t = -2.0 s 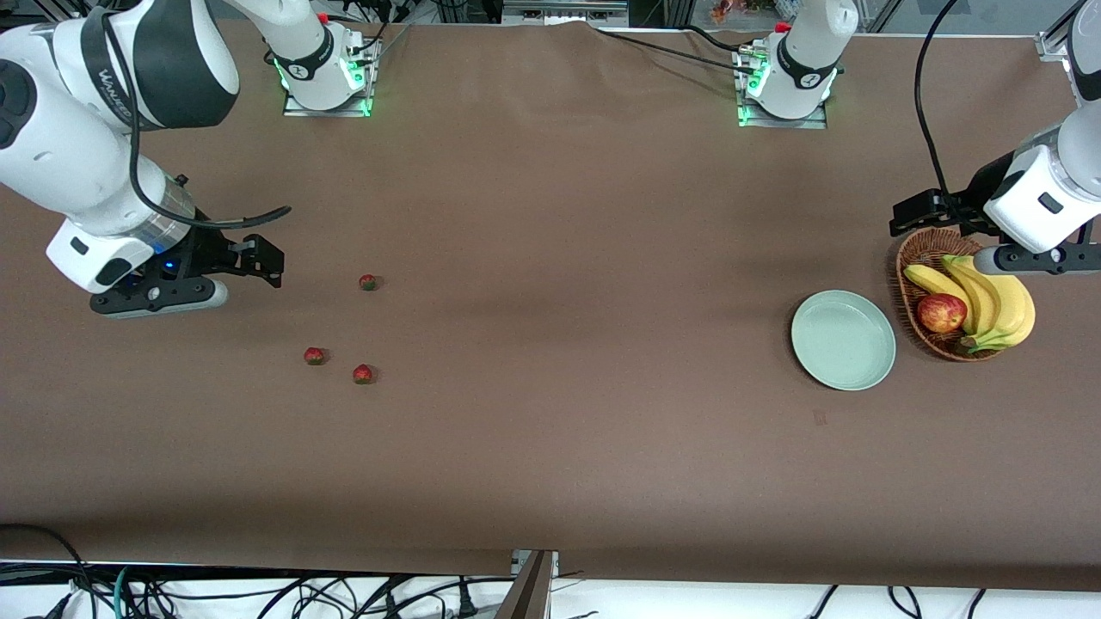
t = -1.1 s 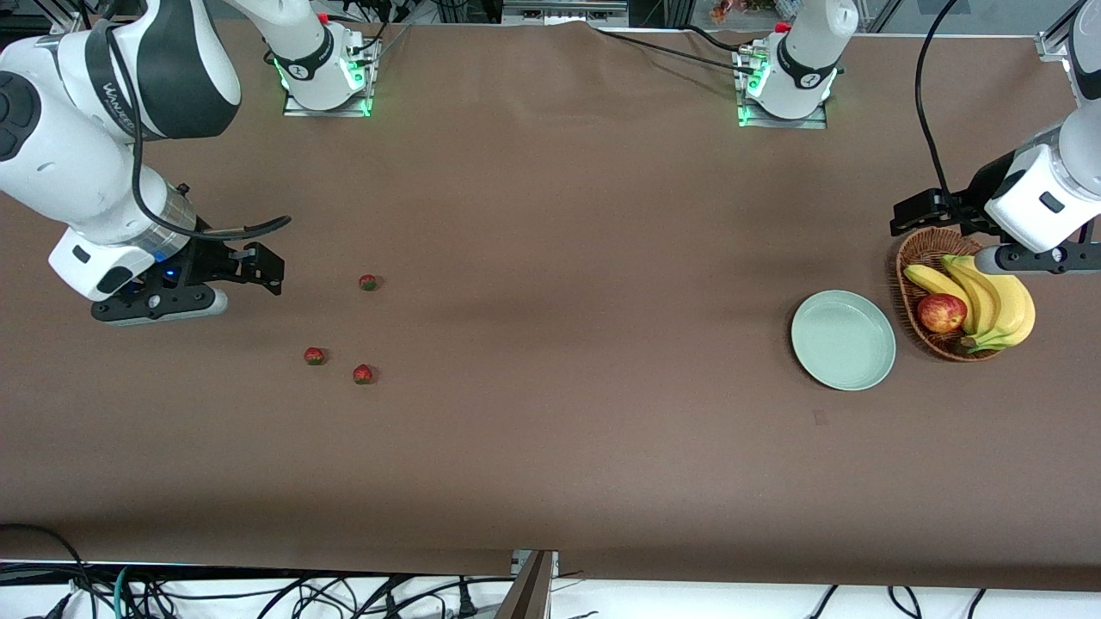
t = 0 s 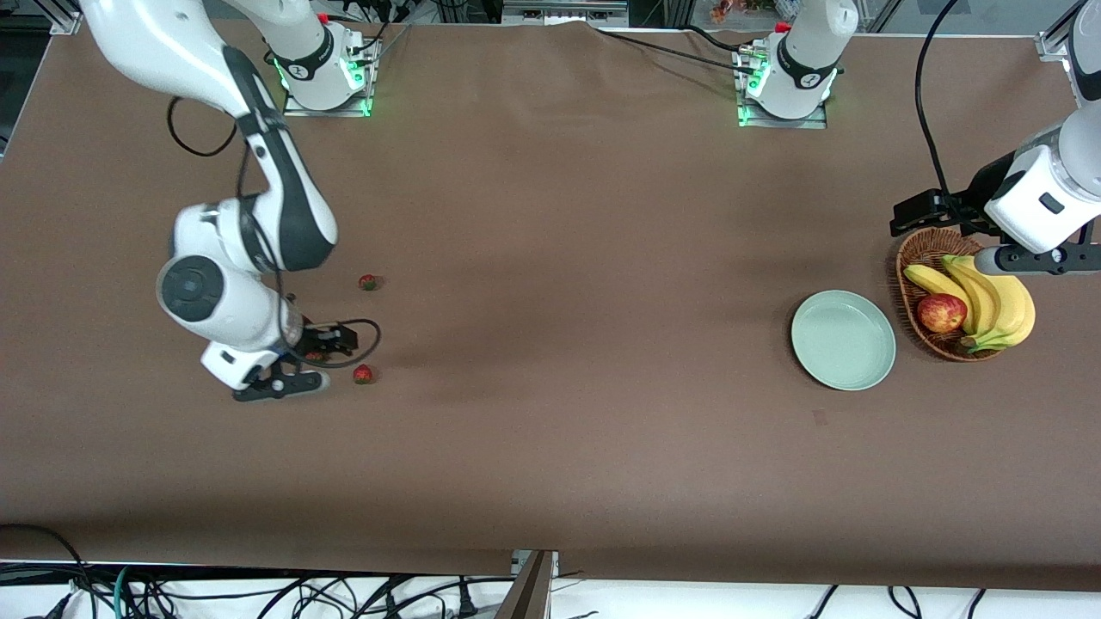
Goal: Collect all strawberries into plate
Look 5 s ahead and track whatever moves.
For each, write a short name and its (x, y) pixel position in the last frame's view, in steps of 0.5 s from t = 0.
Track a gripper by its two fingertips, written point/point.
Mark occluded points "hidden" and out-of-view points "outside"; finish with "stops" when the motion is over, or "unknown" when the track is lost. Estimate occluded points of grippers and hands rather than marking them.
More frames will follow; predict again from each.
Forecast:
red strawberry: (363, 373) hidden hidden hidden hidden hidden hidden hidden (640, 304) (640, 304) hidden
robot's left gripper: (893, 229)/(957, 229) (893, 230)/(957, 229) (893, 230)/(957, 229) (893, 230)/(957, 229) (892, 230)/(956, 229) (881, 236)/(944, 236) (853, 271)/(913, 273) (775, 327)/(826, 331) (699, 329)/(745, 331) (648, 323)/(693, 321) (616, 308)/(659, 305)
robot's right gripper: (293, 359)/(344, 351) (338, 386)/(382, 378) (351, 381)/(377, 377) (365, 375)/(381, 373) (462, 350)/(478, 350) (574, 315)/(589, 318) (611, 307)/(624, 311) (597, 301)/(630, 311) (486, 329)/(536, 335) (386, 333)/(440, 331) (346, 321)/(400, 317)

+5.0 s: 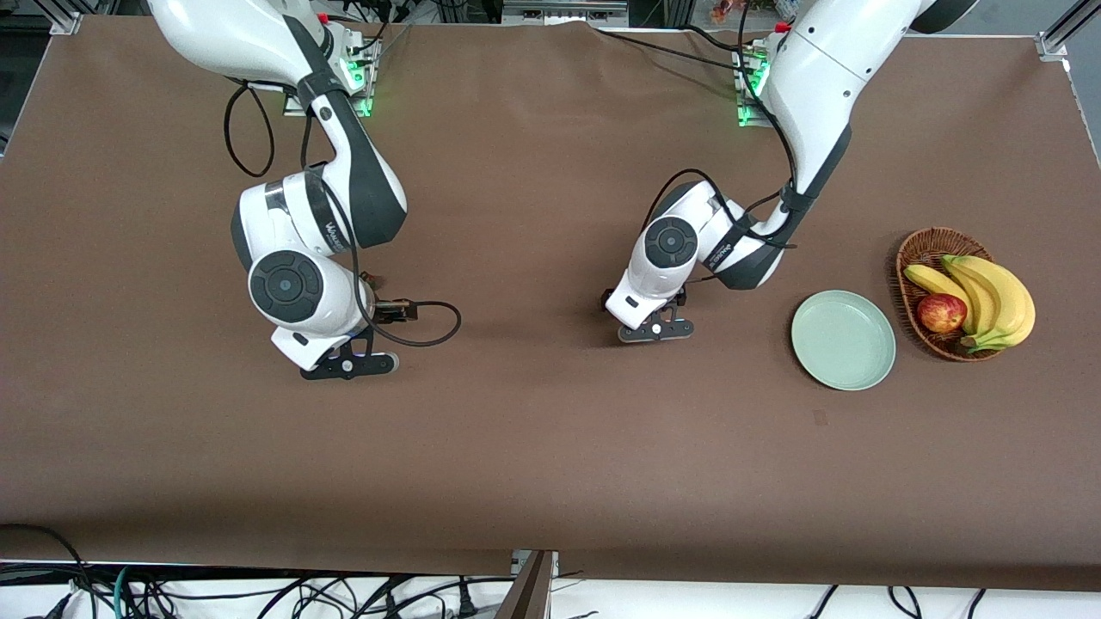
robot's left gripper: (616, 309)/(660, 306) (616, 300)/(655, 297) (628, 300)/(643, 299) (735, 329)/(751, 331) (866, 321)/(882, 326) (863, 317)/(877, 322) (858, 325)/(884, 333) (827, 328)/(871, 342) (783, 327)/(827, 338) (764, 324)/(808, 334) (740, 316)/(783, 325)
robot's right gripper: (347, 321)/(401, 317) (342, 318)/(391, 315) (344, 298)/(388, 297) (337, 288)/(379, 287) (339, 287)/(378, 286) (343, 287)/(375, 286) (354, 287)/(372, 287) (401, 302)/(416, 301) (487, 308)/(502, 310) (587, 306)/(601, 310) (633, 301)/(653, 308)

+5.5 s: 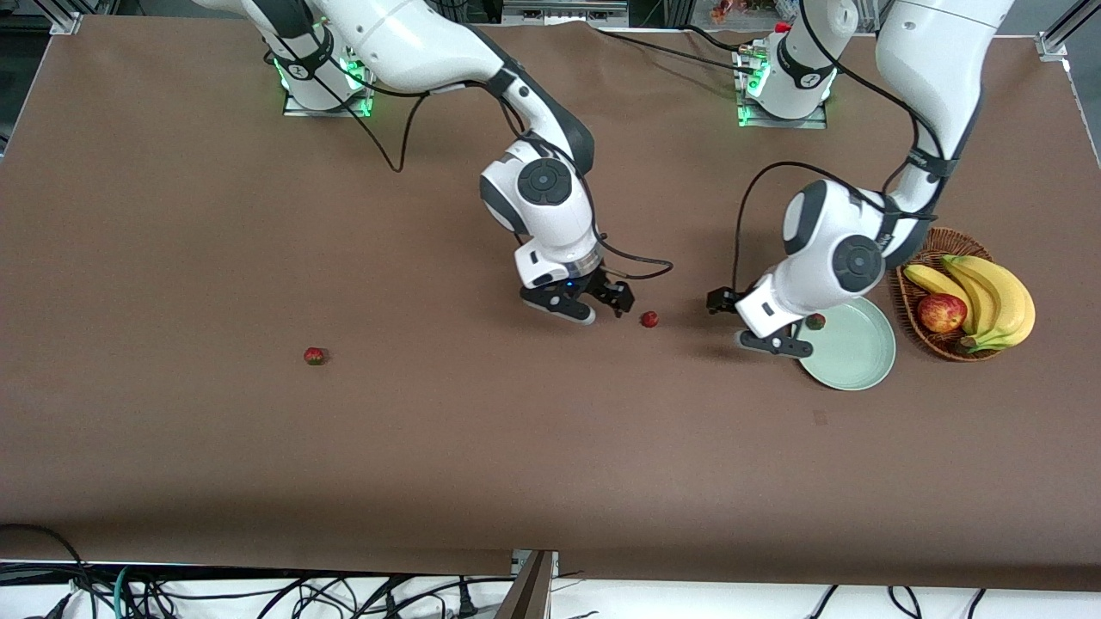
red strawberry: (649, 320) hidden hidden hidden hidden hidden hidden hidden (833, 328) hidden (829, 332)
robot's left gripper: (712, 309)/(755, 318) (656, 310)/(699, 312) (626, 314)/(669, 315) (629, 322)/(659, 322) (635, 323)/(650, 323) (686, 349)/(701, 351) (804, 354)/(820, 359) (845, 337)/(860, 344) (841, 335)/(878, 350) (788, 340)/(832, 353) (724, 330)/(768, 336)
robot's right gripper: (578, 299)/(620, 314) (471, 321)/(522, 328) (328, 364)/(381, 356) (293, 368)/(341, 359) (293, 365)/(337, 353) (297, 364)/(330, 354) (308, 361)/(322, 357) (358, 364)/(372, 362) (453, 347)/(467, 349) (567, 336)/(580, 340) (610, 346)/(622, 353)

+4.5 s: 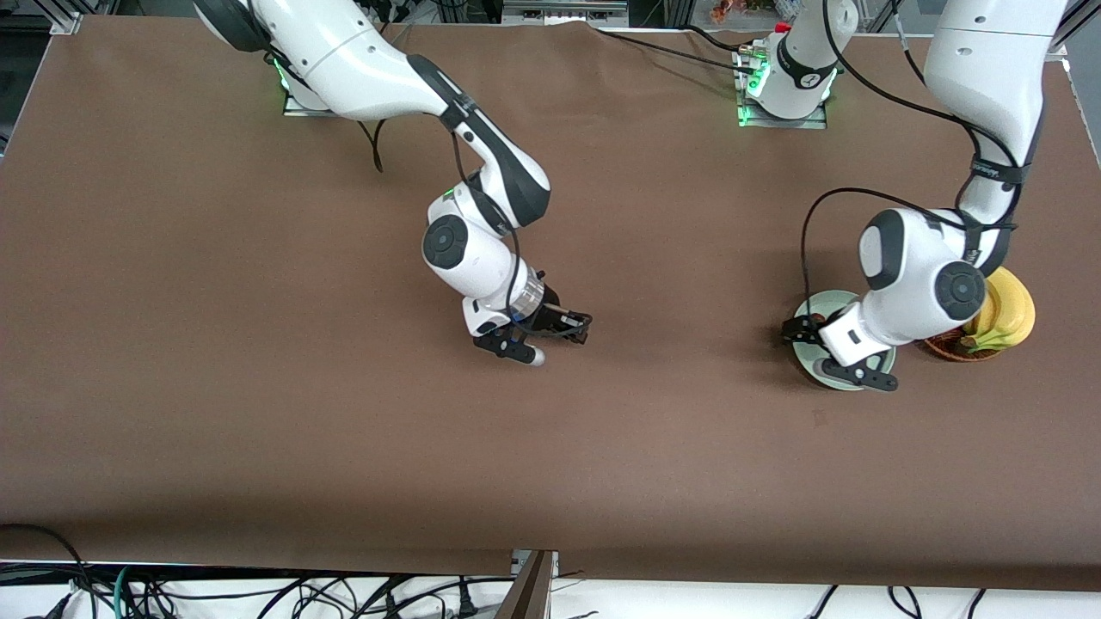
red strawberry: hidden hidden (671, 342) hidden hidden hidden hidden hidden hidden hidden (857, 340)
robot's left gripper: (786, 340)/(830, 352) (723, 329)/(767, 336) (698, 323)/(743, 327) (699, 323)/(744, 327) (694, 324)/(739, 328) (701, 308)/(743, 311) (707, 296)/(749, 299) (716, 298)/(738, 299) (720, 299)/(733, 300) (765, 322)/(779, 323) (846, 330)/(860, 334)
robot's right gripper: (568, 336)/(581, 340) (611, 346)/(623, 352) (640, 328)/(655, 338) (634, 326)/(658, 345) (617, 337)/(648, 355) (569, 347)/(612, 359) (509, 362)/(556, 371) (458, 366)/(506, 377) (396, 359)/(446, 367) (344, 328)/(400, 332) (253, 287)/(316, 285)

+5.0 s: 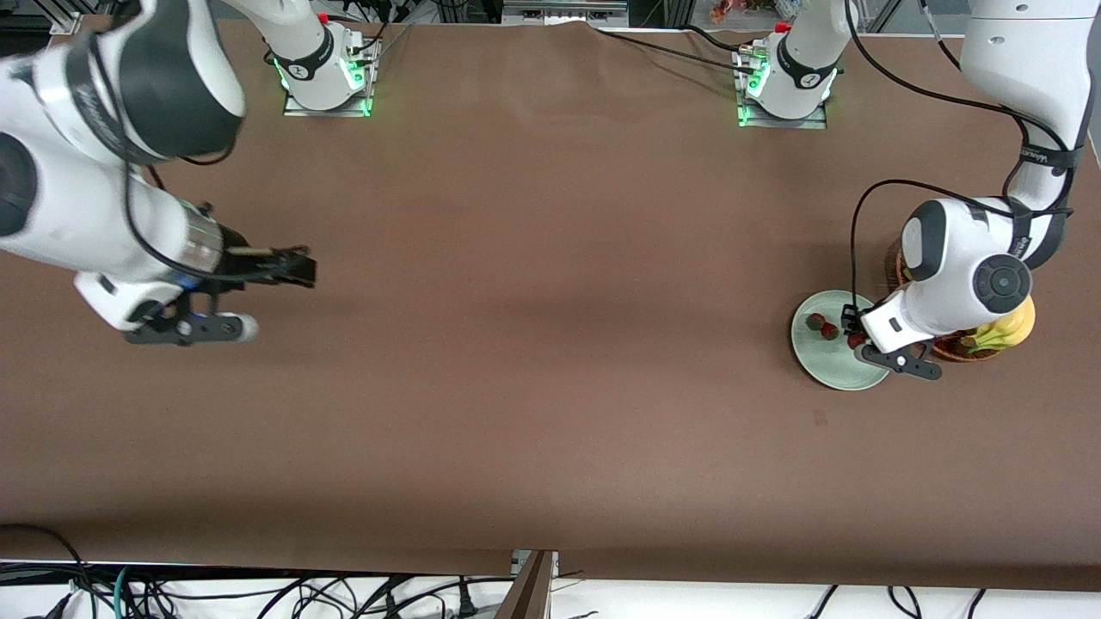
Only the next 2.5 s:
robot's left gripper: (849, 330)/(862, 334) (853, 324)/(885, 334) (838, 324)/(886, 336) (882, 302)/(943, 313) (932, 249)/(1001, 258) (917, 231)/(984, 234)
robot's right gripper: (244, 283)/(308, 281) (202, 218)/(266, 216) (186, 218)/(252, 217) (187, 224)/(254, 222) stops

